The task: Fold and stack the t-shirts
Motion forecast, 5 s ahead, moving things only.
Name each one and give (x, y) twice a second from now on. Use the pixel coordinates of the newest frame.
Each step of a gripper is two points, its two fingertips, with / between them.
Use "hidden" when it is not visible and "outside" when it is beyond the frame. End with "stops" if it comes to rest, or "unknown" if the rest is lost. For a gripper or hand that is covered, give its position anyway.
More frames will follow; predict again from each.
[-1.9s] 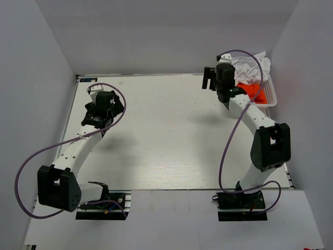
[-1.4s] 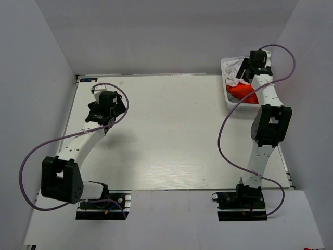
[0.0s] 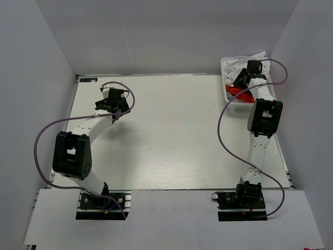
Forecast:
orange-red t-shirt: (247, 93) (246, 92) (246, 92) (245, 91) (245, 87) (247, 79) (246, 74) (245, 81) (245, 89) stops
white t-shirt: (247, 68) (247, 68) (247, 68) (247, 67) (245, 64) (251, 47) (254, 37) (251, 54) (249, 69) stops
robot's left gripper: (107, 116)/(123, 110) (108, 115)/(123, 109) (111, 114)/(126, 109) (112, 114)/(127, 109) (112, 113)/(127, 107) (110, 107)/(126, 101) (113, 107)/(128, 101) (113, 109)/(128, 103) stops
robot's right gripper: (236, 86)/(247, 93) (237, 80)/(246, 89) (236, 78)/(244, 88) (236, 82)/(238, 84) (241, 72)/(241, 72) (258, 45)/(258, 45) (265, 32)/(265, 32) (251, 69)/(251, 69) (248, 63)/(263, 70) (248, 68)/(265, 73) (242, 82)/(258, 87)

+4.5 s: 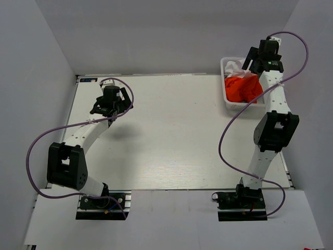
orange-red t-shirt: (245, 89) (245, 89) (244, 88) (252, 72) (228, 60) (178, 75) (156, 125) (159, 127) (159, 127) (160, 127) (161, 116)
white t-shirt: (249, 69) (250, 69) (249, 67) (246, 75) (246, 78) stops
robot's left gripper: (113, 109)/(129, 103) (114, 110)/(129, 104) (113, 111)/(129, 105) (114, 110)/(130, 104) (114, 109)/(130, 104) (106, 112)/(122, 104) (107, 124)/(122, 115) (113, 139)/(128, 131) (117, 149)/(132, 142) (124, 140)/(131, 137) (125, 131)/(125, 131)
robot's right gripper: (249, 67)/(265, 72) (241, 85)/(257, 90) (246, 90)/(247, 90) (271, 47)/(273, 48) (263, 24)/(265, 24) (172, 50)/(173, 50) (187, 105)/(201, 105) (195, 112)/(210, 112) (180, 109)/(192, 102) (174, 109)/(185, 101) (183, 99)/(183, 99)

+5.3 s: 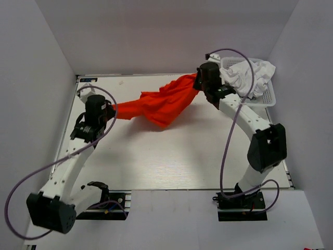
orange-red t-shirt: (162, 102) (169, 98) (178, 103) (175, 116) (174, 117) (174, 117) (174, 117) (174, 116) (167, 113) (166, 106) (167, 110)
robot's left gripper: (111, 106)/(111, 106) (84, 91)/(84, 91) (100, 84)/(100, 84) (108, 126)/(121, 117) (97, 130)/(109, 118) (108, 132)/(114, 127) (112, 131)/(112, 131) (114, 132)/(114, 132) (112, 107)/(112, 107) (80, 67)/(80, 67) (10, 73)/(10, 73)
robot's right gripper: (196, 81)/(196, 81) (219, 71)/(219, 71) (205, 54)/(205, 54) (184, 100)/(199, 99) (199, 120)/(215, 121) (206, 130)/(221, 133) (204, 135)/(219, 138) (206, 141)/(206, 141) (209, 109)/(209, 109) (245, 62)/(245, 62) (300, 61)/(300, 61)

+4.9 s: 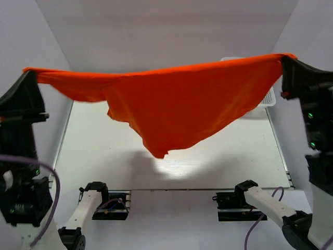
orange-red t-shirt: (176, 98) (153, 135) (158, 146) (157, 134) (162, 133) (166, 136) (164, 140) (164, 141) (163, 141) (161, 142) (157, 139)
robot's left gripper: (29, 66)/(29, 66) (12, 74)/(12, 74) (103, 79)/(103, 79) (117, 90)/(117, 90) (115, 101)/(115, 101) (120, 128)/(120, 128) (123, 163)/(128, 157) (120, 136)/(131, 126) (119, 130)/(129, 119) (110, 142)/(118, 128) (110, 135)/(117, 122)
robot's right gripper: (286, 53)/(286, 53) (282, 69)/(282, 69) (211, 88)/(211, 88) (198, 91)/(198, 91) (202, 86)/(202, 86) (207, 88)/(207, 88) (208, 104)/(212, 104) (197, 100)/(211, 100) (189, 106)/(202, 106) (191, 97)/(204, 101) (191, 95)/(204, 99)

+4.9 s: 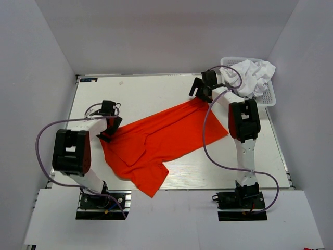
orange-red t-shirt: (159, 142) (149, 125) (148, 124) (148, 124) (148, 124) (148, 124) (149, 123) (151, 119) (151, 113) (152, 110) (152, 110)
robot's left gripper: (110, 139)/(118, 126) (108, 108)/(115, 96) (110, 105)/(121, 94) (117, 158)/(130, 148) (122, 168)/(127, 164) (123, 165)/(123, 165) (123, 157)/(123, 157) (125, 134)/(125, 134) (117, 109)/(117, 109) (109, 99)/(118, 89) (112, 104)/(124, 94)
robot's right gripper: (191, 95)/(204, 100) (196, 94)/(208, 100) (194, 86)/(207, 90) (196, 111)/(209, 115) (199, 110)/(212, 115) (204, 125)/(217, 130) (204, 134)/(209, 136) (206, 126)/(206, 126) (204, 105)/(204, 105) (200, 96)/(209, 99) (192, 99)/(206, 101)

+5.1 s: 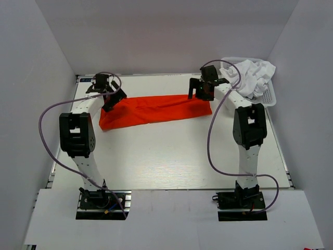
orange-red t-shirt: (152, 110) (158, 110) (168, 118) (167, 120) (167, 120) (167, 120) (167, 120) (167, 120) (166, 116) (166, 105) (166, 103)
robot's left gripper: (113, 108)/(125, 98) (120, 99)/(130, 89) (165, 80)/(173, 73) (163, 78)/(171, 70) (158, 52)/(169, 46) (151, 138)/(164, 134) (149, 170)/(162, 169) (154, 168)/(158, 167) (154, 158)/(154, 158) (156, 120)/(156, 120) (154, 103)/(154, 103)
robot's right gripper: (189, 98)/(203, 100) (189, 115)/(203, 116) (162, 172)/(168, 162) (155, 176)/(160, 164) (154, 150)/(164, 140) (178, 156)/(191, 151) (176, 163)/(189, 159) (182, 166)/(186, 165) (179, 155)/(179, 155) (177, 120)/(177, 120) (179, 104)/(179, 104)

